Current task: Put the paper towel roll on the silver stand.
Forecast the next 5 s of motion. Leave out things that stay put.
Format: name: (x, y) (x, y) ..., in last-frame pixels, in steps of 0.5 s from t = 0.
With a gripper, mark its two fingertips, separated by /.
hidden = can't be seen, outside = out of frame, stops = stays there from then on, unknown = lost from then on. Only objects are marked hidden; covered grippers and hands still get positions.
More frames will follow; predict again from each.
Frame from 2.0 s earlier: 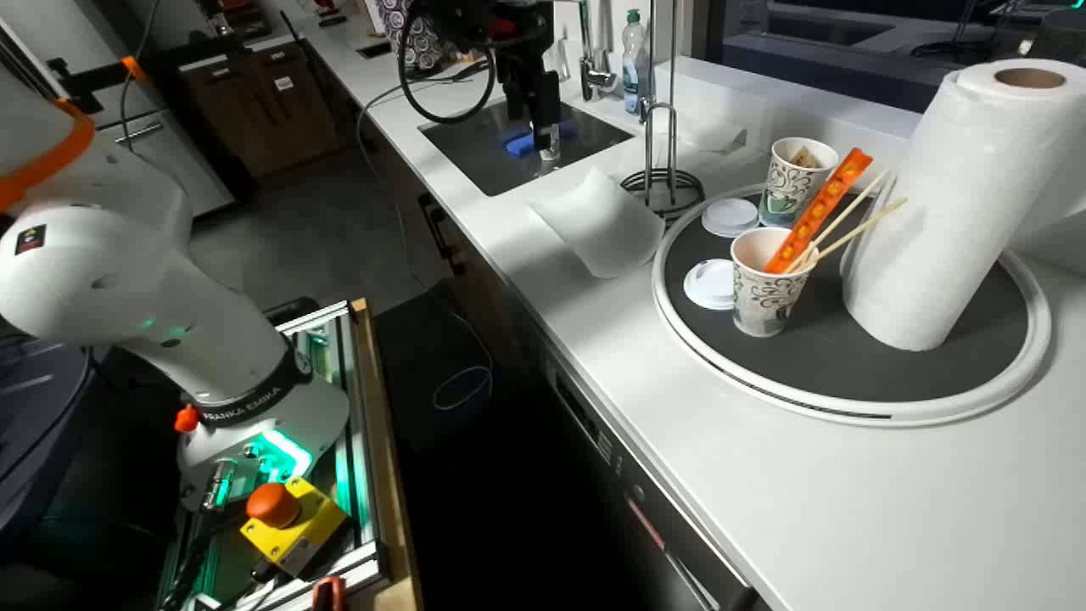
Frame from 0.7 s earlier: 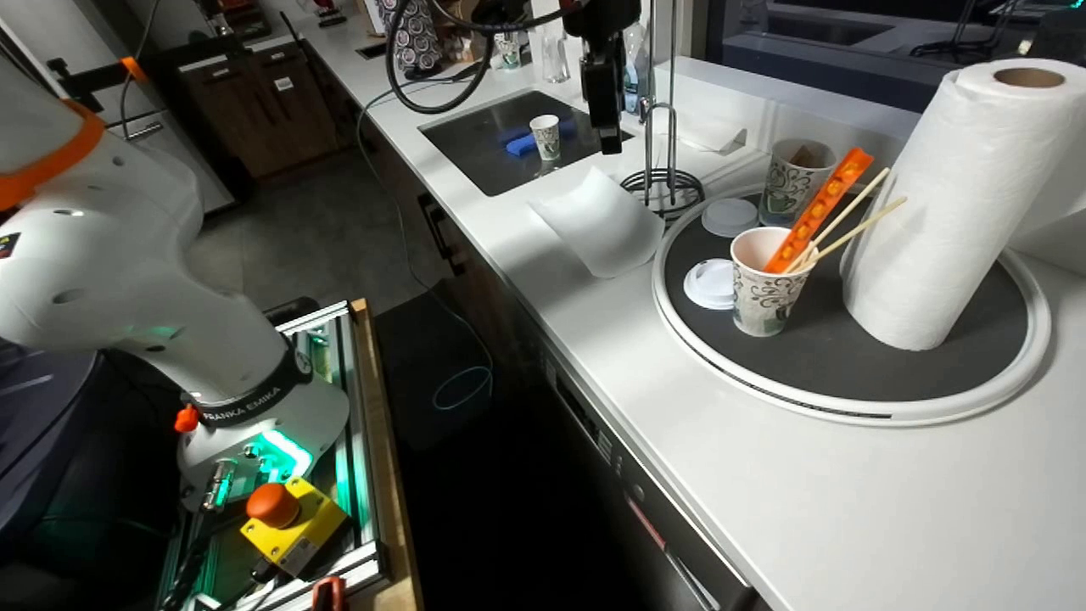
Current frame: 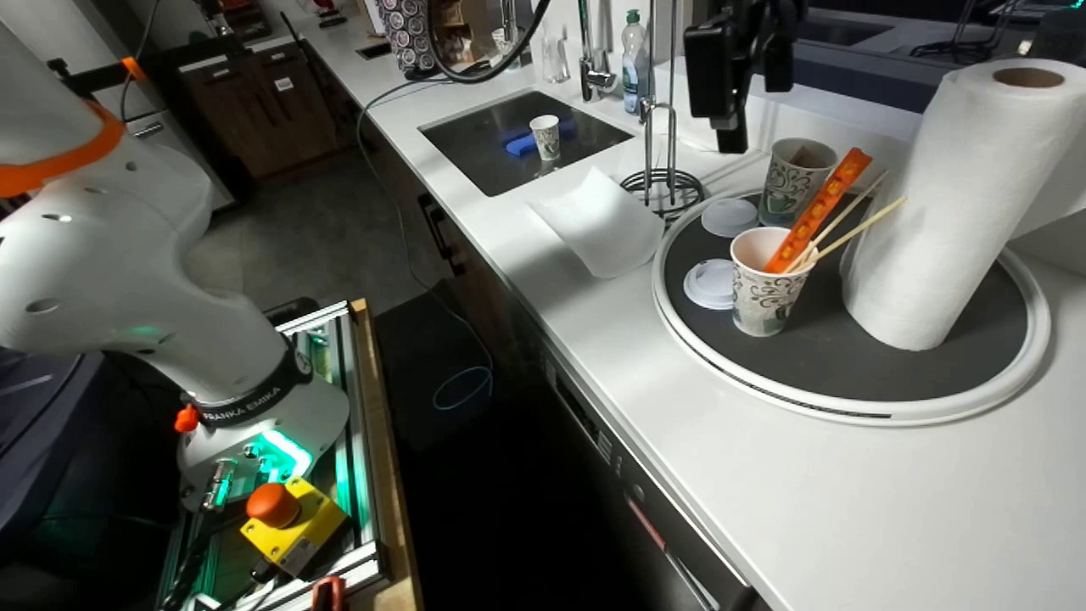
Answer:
white paper towel roll: (960, 204) (960, 204) (960, 204) (960, 204) (960, 204) (960, 204) (971, 194) (1011, 158) (971, 110) (811, 45) (733, 19)
black robot gripper: (733, 151)/(779, 90) (770, 140)/(835, 74) (889, 150)/(989, 72) (967, 126)/(1079, 50) (972, 120)/(1077, 50) (976, 124)/(1055, 71) (979, 127)/(1039, 87) outside outside outside outside

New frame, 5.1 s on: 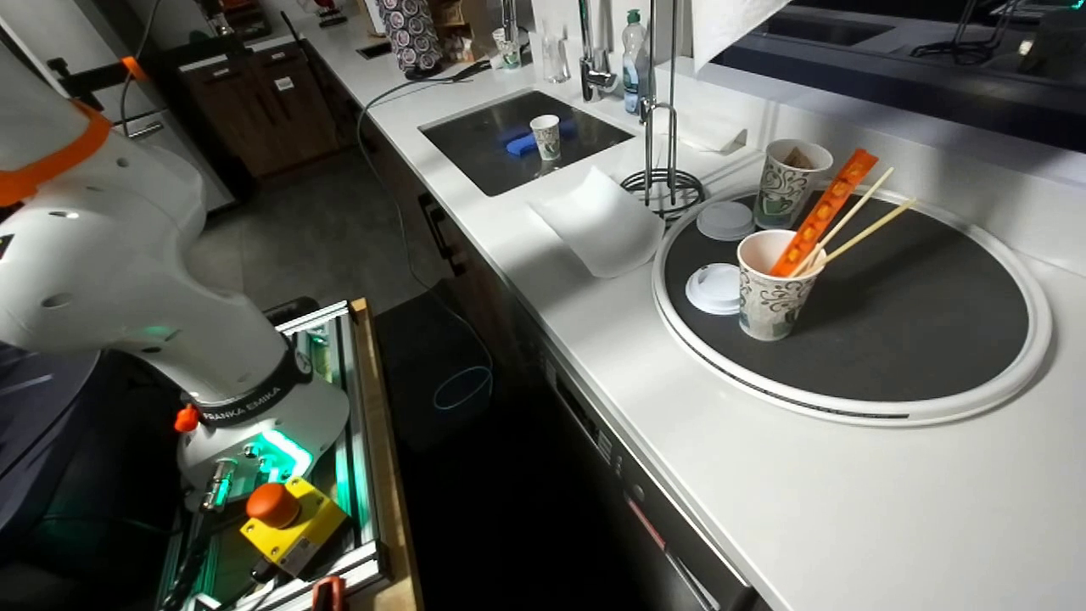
white paper towel roll: (731, 20) (561, 12) (507, 8) (530, 15) (550, 20) (555, 19) (565, 20) (568, 19) (580, 14) (601, 20) (608, 36)

